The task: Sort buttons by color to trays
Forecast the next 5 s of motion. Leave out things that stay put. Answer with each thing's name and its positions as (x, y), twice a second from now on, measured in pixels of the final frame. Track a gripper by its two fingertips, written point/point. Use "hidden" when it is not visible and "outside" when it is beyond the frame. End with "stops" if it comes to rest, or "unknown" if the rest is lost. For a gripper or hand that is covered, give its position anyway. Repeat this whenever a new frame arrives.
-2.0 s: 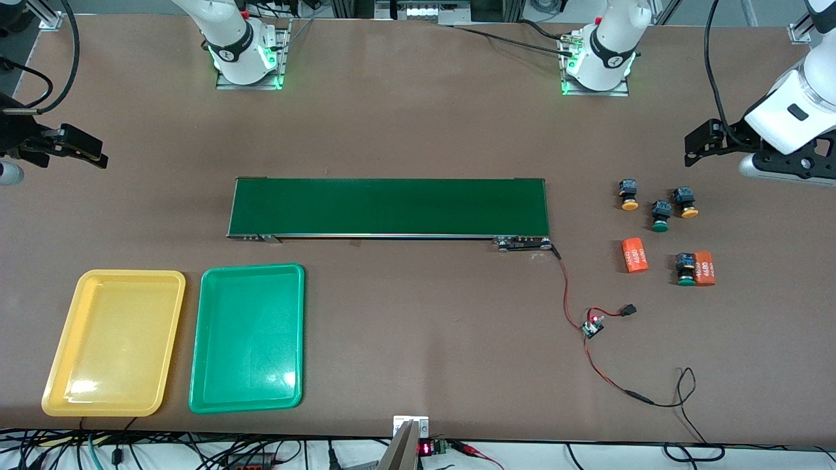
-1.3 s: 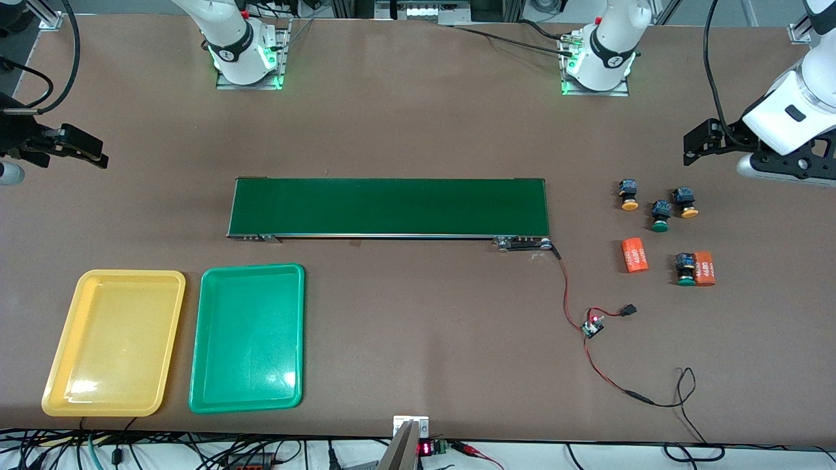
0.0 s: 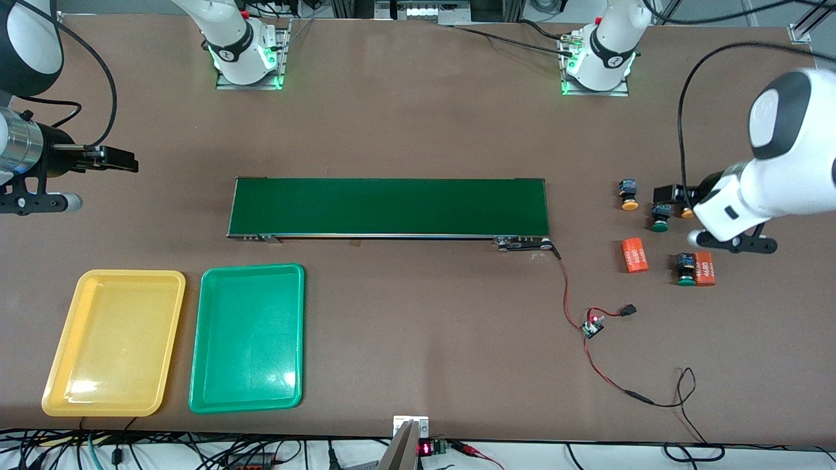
orange cylinder: (635, 255) (635, 255) (635, 255) (636, 256) (636, 248) (636, 235) hidden hidden (500, 202) (501, 195) (496, 199)
robot's left gripper: (657, 200)/(701, 205) (638, 237)/(676, 239) (624, 253)/(659, 254) (619, 255)/(648, 255) (628, 257)/(646, 257) (598, 213)/(617, 218) (538, 185)/(551, 200) (526, 191)/(532, 209) (513, 190)/(516, 212) (544, 180)/(557, 216) (606, 188)/(640, 216)
robot's right gripper: (86, 167)/(134, 167) (89, 167)/(136, 166) (90, 167)/(138, 166) (90, 166)/(138, 166) (90, 166)/(138, 166) (90, 166)/(138, 166) (90, 164)/(138, 163) (87, 164)/(134, 163) (88, 164)/(134, 164) (90, 164)/(136, 164) (105, 166)/(149, 165)

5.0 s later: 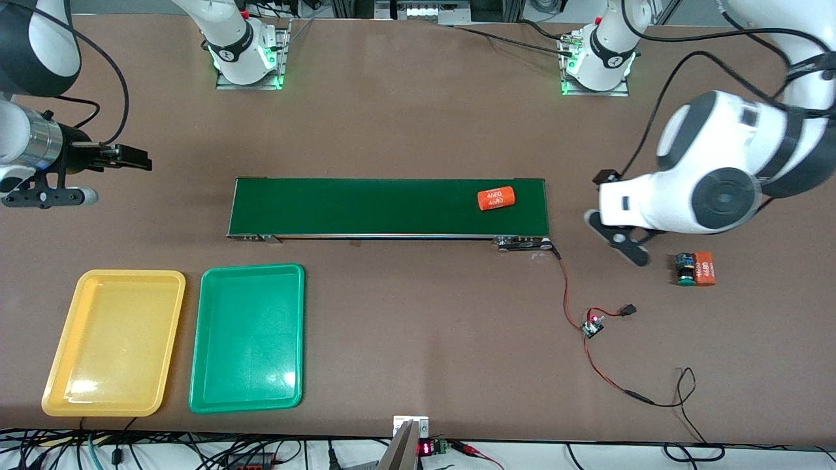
orange cylinder: (496, 198) (489, 203) (480, 201) (473, 202) (464, 202) (455, 202) (447, 202) (440, 202) (431, 202) (423, 202) (415, 202)
yellow push button: hidden (628, 195) (628, 195) (628, 195) (628, 195) (628, 195) (630, 193) (586, 191) (550, 200) (516, 208) (508, 208)
robot's left gripper: (599, 187)/(632, 216) (642, 201)/(685, 219) (646, 197)/(688, 203) (624, 179)/(660, 183) (619, 192)/(652, 194) (614, 189)/(641, 191) (622, 188)/(636, 190) (577, 184)/(592, 187) (517, 193)/(532, 194) (506, 201)/(526, 203) (545, 197)/(582, 196)
robot's right gripper: (104, 167)/(148, 166) (127, 156)/(168, 154) (147, 148)/(188, 148) (185, 147)/(226, 148) (196, 151)/(237, 150) (196, 151)/(237, 150) (195, 151)/(237, 150) (194, 151)/(235, 150) (193, 151)/(234, 151) (192, 151)/(233, 151) (182, 151)/(223, 152)

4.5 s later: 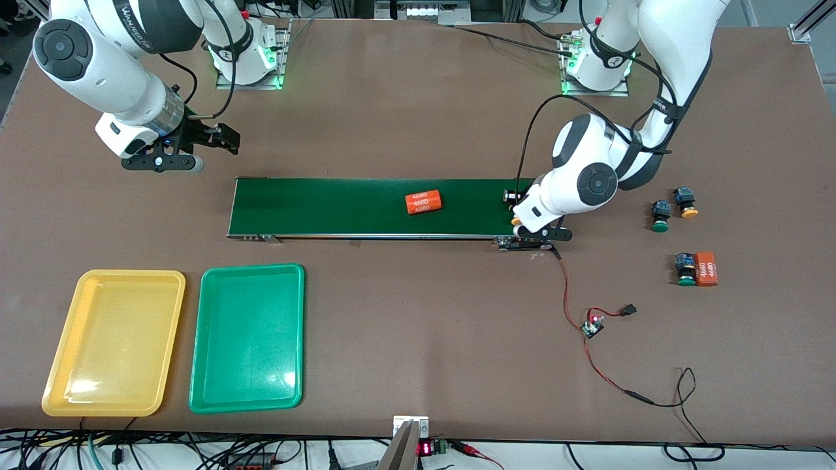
orange cylinder: (423, 202) (415, 202) (407, 202) (398, 201) (390, 201) (382, 201) (373, 201) (365, 201) (357, 201) (348, 201) (340, 201)
yellow push button: (516, 208) (509, 208) (501, 208) (494, 209) (485, 209) (477, 209) (469, 209) (460, 209) (452, 209) (444, 209) (436, 209)
yellow push button: (686, 202) (686, 202) (686, 202) (686, 202) (686, 202) (686, 202) (686, 202) (693, 197) (641, 199) (563, 202) (506, 202)
robot's left gripper: (507, 201)/(525, 203) (541, 197)/(577, 197) (631, 187)/(670, 186) (678, 190)/(715, 191) (682, 194)/(715, 195) (678, 199)/(710, 199) (676, 199)/(695, 199) (684, 191)/(699, 191) (646, 192)/(663, 195) (551, 196)/(567, 198) (497, 193)/(512, 194)
robot's right gripper: (192, 151)/(233, 151) (183, 151)/(224, 152) (180, 149)/(221, 150) (181, 151)/(221, 152) (218, 161)/(257, 163) (261, 173)/(301, 173) (296, 177)/(334, 178) (301, 179)/(338, 181) (305, 179)/(342, 182) (321, 191)/(357, 192) (328, 189)/(364, 189)

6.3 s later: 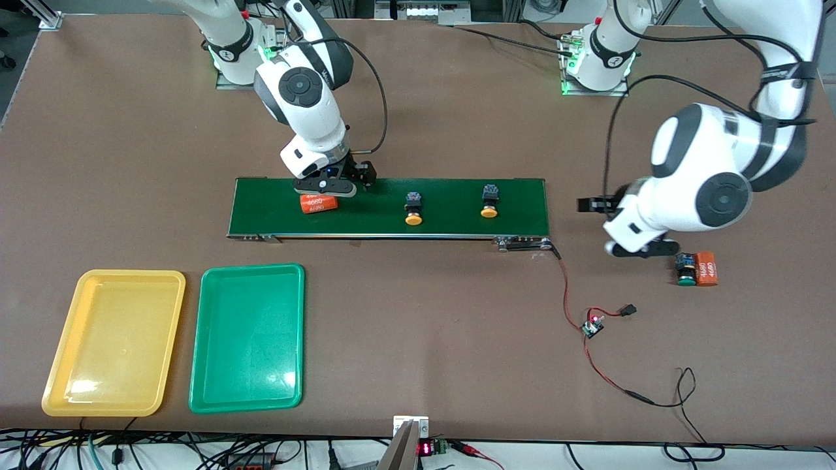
orange cylinder: (319, 201) (310, 201) (301, 201) (293, 201) (284, 201) (276, 201) (268, 201) (259, 201) hidden (238, 200) (224, 209)
orange cylinder: (705, 268) (705, 268) (705, 268) (705, 268) (705, 268) (706, 268) (709, 268) (707, 261) (648, 238) hidden hidden
yellow push button: (414, 209) (405, 209) (397, 209) (388, 209) (380, 209) (371, 209) (363, 209) (353, 213) (312, 234) (250, 257) (196, 271)
yellow push button: (490, 201) (482, 201) (473, 201) (465, 201) (456, 201) (447, 201) (439, 201) (430, 201) (421, 201) (412, 201) (404, 201)
robot's left gripper: (585, 205)/(625, 204) (673, 233)/(715, 233) (702, 257)/(741, 266) (712, 261)/(746, 270) (699, 260)/(731, 268) (696, 259)/(726, 266) (697, 261)/(715, 265) (698, 252)/(716, 257) (656, 220)/(673, 231) (563, 206)/(573, 223) (502, 185)/(507, 203)
robot's right gripper: (328, 186)/(364, 188) (331, 184)/(366, 188) (342, 186)/(377, 189) (342, 188)/(378, 189) (341, 192)/(376, 193) (342, 195)/(377, 196) (347, 201)/(376, 202) (350, 205)/(365, 206) (312, 227)/(329, 228) (246, 250)/(263, 249) (187, 263)/(205, 261)

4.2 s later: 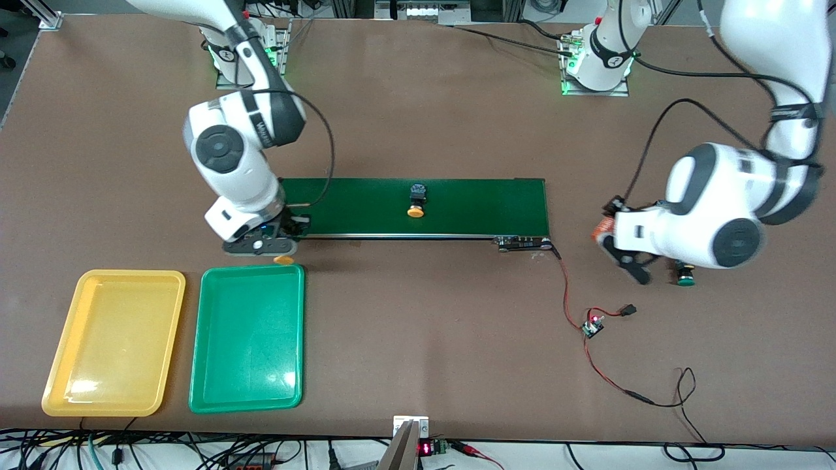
orange cylinder: hidden (236, 201) (212, 217) (197, 229) stops
orange cylinder: (607, 226) hidden hidden (486, 200) (477, 200) (468, 200) (459, 201) (450, 201) (442, 201) (432, 201) (424, 201)
yellow push button: (285, 247) (218, 267) (174, 276) (135, 287) (122, 294) (126, 296) stops
yellow push button: (417, 201) (408, 201) (400, 201) (391, 201) (382, 201) (373, 201) (363, 201) (355, 201) (346, 201) (338, 201) (329, 201)
green push button: hidden (661, 215) (661, 215) (661, 215) (661, 215) (661, 215) (661, 215) (661, 216) (662, 218) (635, 216) (551, 208)
robot's left gripper: (610, 213)/(624, 227) (523, 196)/(530, 214) (496, 187)/(499, 205) (509, 184)/(515, 217) (590, 195)/(617, 227) (660, 200)/(699, 216) (656, 202)/(691, 211) (653, 207)/(685, 214) (658, 211)/(673, 214) (643, 206)/(658, 212) (541, 196)/(556, 199)
robot's right gripper: (280, 238)/(297, 238) (214, 258)/(232, 257) (165, 270)/(182, 267) (123, 280)/(140, 276) (109, 296)/(127, 291) (95, 300)/(129, 291) (124, 267)/(164, 262) (215, 219)/(253, 223) (277, 204)/(313, 206) (302, 195)/(336, 197) (307, 197)/(341, 199)

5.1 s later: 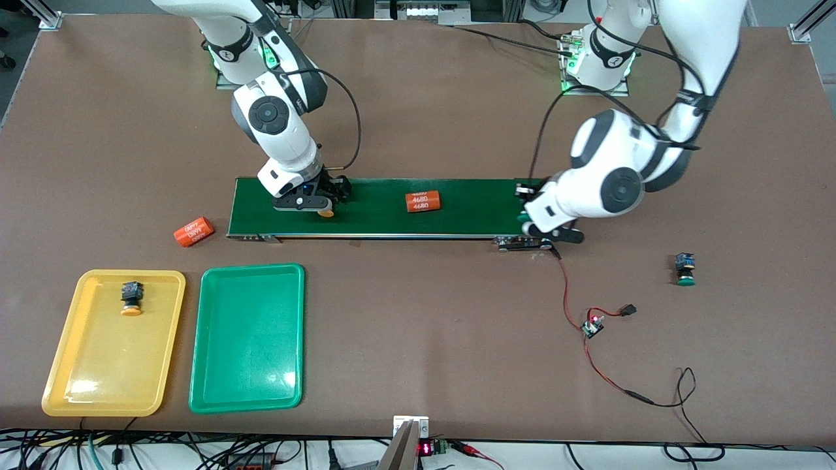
orange cylinder: (422, 201) (414, 201) (407, 201) (397, 201) (389, 201) (380, 201) (372, 201) (363, 201) (354, 201) (346, 201) (338, 201)
yellow push button: (327, 201) (310, 208) (251, 233) (177, 256) (153, 267) (139, 277) (138, 283) (141, 286) stops
green push button: (528, 206) (496, 208) (486, 206) (477, 206) (468, 206) (460, 206) (452, 206) (443, 206) (435, 206) (426, 206) (417, 206)
green push button: (684, 269) (684, 269) (684, 269) (684, 269) (684, 269) (684, 269) (654, 255) (609, 234) (563, 213) (531, 212) (499, 210)
robot's left gripper: (522, 194)/(537, 197) (487, 194)/(507, 195) (502, 190)/(538, 192) (611, 215)/(649, 211) (670, 246)/(711, 254) (670, 263)/(705, 273) (675, 267)/(693, 272) (660, 243)/(672, 247) (557, 209)/(570, 211) (507, 204)/(519, 206) (493, 204)/(526, 208)
robot's right gripper: (309, 199)/(341, 200) (307, 210)/(321, 211) (244, 235)/(261, 235) (173, 258)/(190, 257) (145, 268)/(161, 266) (134, 279)/(150, 277) (132, 284)/(151, 281) (125, 287)/(152, 282) (116, 288)/(153, 282) (123, 272)/(160, 266) (170, 241)/(208, 239)

